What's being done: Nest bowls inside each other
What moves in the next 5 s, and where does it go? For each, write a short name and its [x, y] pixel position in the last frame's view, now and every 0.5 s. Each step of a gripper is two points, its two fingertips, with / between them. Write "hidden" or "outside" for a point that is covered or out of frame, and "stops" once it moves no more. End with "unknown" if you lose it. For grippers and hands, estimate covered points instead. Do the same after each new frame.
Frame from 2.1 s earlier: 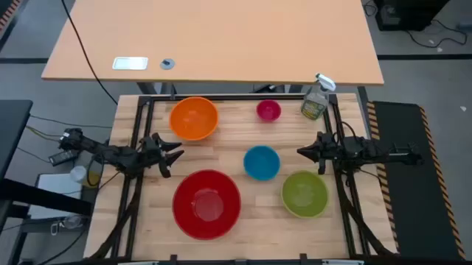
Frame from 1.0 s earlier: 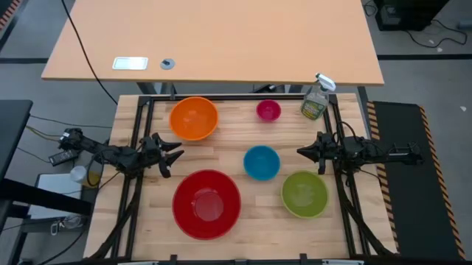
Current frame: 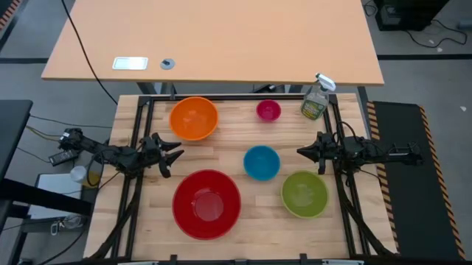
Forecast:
robot's left gripper: [181, 144]/[183, 151] [171, 125]/[174, 128] [169, 122]/[170, 123] [170, 123]/[169, 123] [162, 116]/[160, 117] [153, 112]/[156, 116] [158, 121]/[162, 122] [169, 127]/[175, 128] stops
robot's right gripper: [297, 151]/[297, 150] [297, 151]/[297, 150] [298, 146]/[298, 145] [316, 115]/[316, 114] [305, 112]/[305, 112] [271, 100]/[271, 100] [226, 99]/[226, 99] [215, 110]/[217, 108] [212, 118]/[220, 114] [220, 118]/[224, 116] [223, 118]/[223, 118]

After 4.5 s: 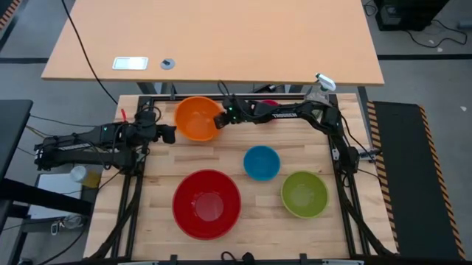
orange bowl: [198, 119] [199, 122] [200, 130] [202, 163] [209, 199] stops
robot's left gripper: [167, 126]/[176, 127] [167, 126]/[176, 127] [166, 116]/[175, 120] [168, 103]/[175, 111] [170, 105]/[176, 113] [170, 106]/[176, 114] [170, 106]/[176, 113] [170, 106]/[176, 114] [171, 107]/[177, 115] [174, 107]/[181, 114] [175, 107]/[182, 115]
robot's right gripper: [220, 118]/[224, 116] [223, 118]/[223, 118] [217, 113]/[217, 113] [214, 143]/[214, 142] [216, 170]/[216, 168] [216, 175]/[217, 174] [216, 175]/[218, 169] [243, 159]/[247, 153] [275, 160]/[277, 154] [302, 168]/[303, 162] [302, 176]/[301, 169]

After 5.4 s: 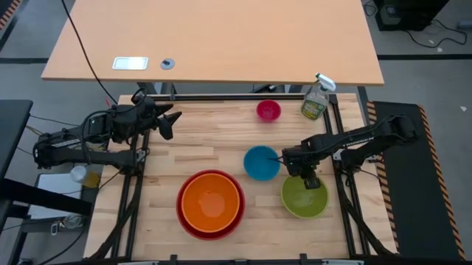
green bowl: [305, 195] [305, 199] [279, 193] [245, 191] [224, 193] [214, 199] [207, 199] stops
robot's left gripper: [173, 105]/[181, 112] [172, 104]/[180, 111] [171, 102]/[180, 109] [170, 101]/[178, 107] [166, 101]/[174, 108] [166, 101]/[174, 108] [166, 101]/[174, 108] [165, 104]/[173, 111] [166, 105]/[174, 112] [184, 144]/[187, 154] [195, 160]/[197, 172]
robot's right gripper: [302, 178]/[301, 173] [299, 179]/[299, 178] [277, 173]/[277, 171] [236, 169]/[236, 167] [220, 170]/[220, 168] [208, 179]/[208, 178] [212, 179]/[212, 173] [236, 155]/[238, 146] [254, 151]/[256, 144] [243, 145]/[245, 137] [245, 142]/[247, 134]

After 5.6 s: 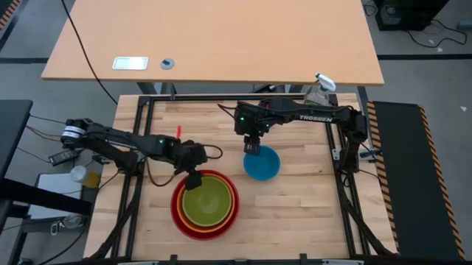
blue bowl: [262, 163] [262, 163] [262, 164] [262, 166] [254, 160] [230, 167] [209, 187] [207, 195] [212, 197] stops
robot's left gripper: [200, 164]/[203, 175] [199, 149]/[203, 160] [190, 140]/[196, 151] [188, 137]/[193, 147] [185, 132]/[190, 143] [181, 128]/[186, 139] [180, 128]/[185, 139] [180, 126]/[185, 138] [180, 126]/[185, 138] [180, 126]/[185, 138] [183, 129]/[188, 140]
robot's right gripper: [246, 143]/[247, 135] [262, 151]/[261, 144] [263, 153]/[263, 148] [263, 154]/[263, 153] [256, 146]/[256, 145] [229, 154]/[229, 154] [211, 172]/[211, 172] [210, 181]/[210, 180] [215, 184]/[216, 180] [225, 158]/[228, 152] [227, 162]/[228, 155]

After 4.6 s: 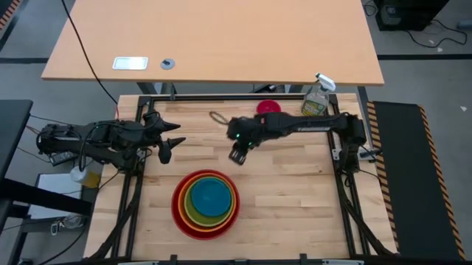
small pink bowl: [268, 111] [268, 111] [268, 111] [268, 111] [268, 111] [268, 111] [268, 111] [268, 111] [268, 111] [266, 113] [259, 118]
robot's right gripper: [234, 149]/[237, 143] [222, 169]/[222, 163] [217, 184]/[217, 177] [218, 176]/[219, 169] [221, 173]/[221, 166] [245, 145]/[248, 141] [281, 116]/[287, 115] [275, 111]/[284, 112] [273, 115]/[281, 116] [277, 115]/[278, 115] [270, 117]/[271, 117]

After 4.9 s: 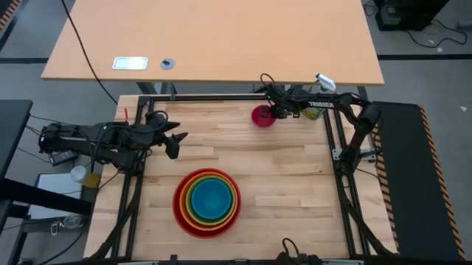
small pink bowl: [264, 116] [241, 123] [229, 152] [216, 181] [210, 199] [211, 195] [212, 196] stops
robot's left gripper: [180, 124]/[187, 133] [180, 125]/[187, 134] [181, 124]/[188, 134] [183, 126]/[189, 137] [183, 127]/[189, 137] [183, 128]/[188, 139] [182, 128]/[188, 139] [183, 127]/[189, 137] [183, 126]/[189, 137] [176, 125]/[180, 136] [161, 121]/[163, 129]
robot's right gripper: [273, 117]/[274, 117] [249, 118]/[250, 118] [229, 139]/[230, 138] [210, 181]/[211, 180] [211, 188]/[212, 186] [212, 186]/[214, 180] [217, 171]/[219, 165] [213, 187]/[212, 180] [215, 185]/[214, 178] [219, 159]/[220, 153] [228, 149]/[230, 146]

